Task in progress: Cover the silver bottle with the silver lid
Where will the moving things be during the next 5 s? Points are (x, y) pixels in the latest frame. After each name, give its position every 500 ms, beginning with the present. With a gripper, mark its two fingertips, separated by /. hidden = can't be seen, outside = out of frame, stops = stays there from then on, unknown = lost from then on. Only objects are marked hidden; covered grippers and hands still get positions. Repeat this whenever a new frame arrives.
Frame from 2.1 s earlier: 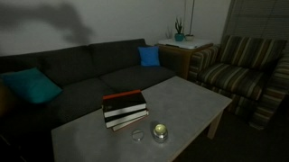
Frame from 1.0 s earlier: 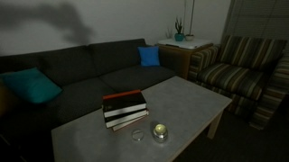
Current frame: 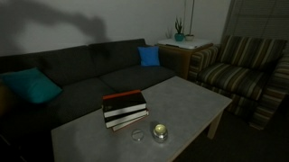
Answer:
gripper: outside outside (109, 19)/(77, 15) (114, 73)/(88, 62) (116, 73)/(91, 62) (120, 95)/(101, 84) (121, 107)/(104, 96) (123, 107)/(107, 96) (123, 125)/(111, 114) (124, 132)/(112, 121) (125, 130)/(114, 119)

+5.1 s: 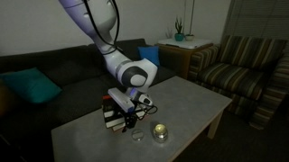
gripper: (124, 131)/(115, 120) (128, 141)/(120, 128) (134, 139)/(127, 126) (132, 140)/(128, 127) (135, 140)/(131, 127) (142, 143)/(138, 130) (146, 142)/(140, 129) (146, 144)/(137, 132) (146, 143)/(137, 131) (145, 137)/(134, 128) (145, 139)/(134, 131)

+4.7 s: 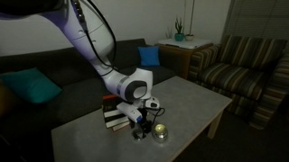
gripper: (144, 136)/(134, 128) (145, 140)/(133, 131) (145, 140)/(133, 131) (144, 139)/(133, 131) (139, 140)/(130, 133) (148, 137)/(137, 131) (152, 128)/(139, 124) (145, 134)/(132, 129) (143, 137)/(131, 130) (142, 138)/(131, 130) (143, 141)/(134, 132)

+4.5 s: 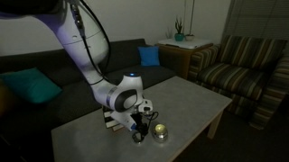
gripper: (142, 138)/(131, 130) (143, 141)/(134, 132) (145, 142)/(136, 133) (146, 141)/(136, 132) (143, 138)/(134, 129) (144, 142)/(134, 133) (149, 143)/(139, 134) (148, 141)/(138, 131) (145, 145)/(135, 134) (143, 145)/(135, 134) (140, 143)/(135, 134)

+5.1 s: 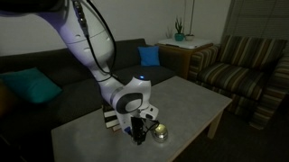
silver lid: (137, 139) (135, 140) (134, 140) (134, 140) (139, 138) (142, 135) (146, 131) (151, 127) (156, 129) (159, 129) (161, 128)
gripper: (140, 143)/(135, 134) (139, 143)/(135, 134) (138, 144)/(134, 136) (136, 145)/(133, 137) (141, 141)/(137, 134) (149, 135)/(143, 128) (152, 133)/(145, 127) (153, 129)/(144, 124) (161, 136)/(151, 130) (164, 132)/(155, 125) (168, 131)/(160, 123)

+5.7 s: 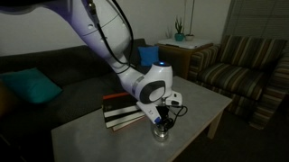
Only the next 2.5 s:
silver lid: (162, 128) (163, 128) (162, 129) (160, 133) (159, 136) (158, 139)
silver bottle: (161, 133) (162, 133) (162, 134) (160, 137) (159, 140) (158, 142)
gripper: (166, 130)/(158, 123) (167, 131)/(159, 123) (166, 131)/(159, 123) (164, 137)/(157, 128) (161, 142)/(155, 132) (159, 149)/(152, 135)

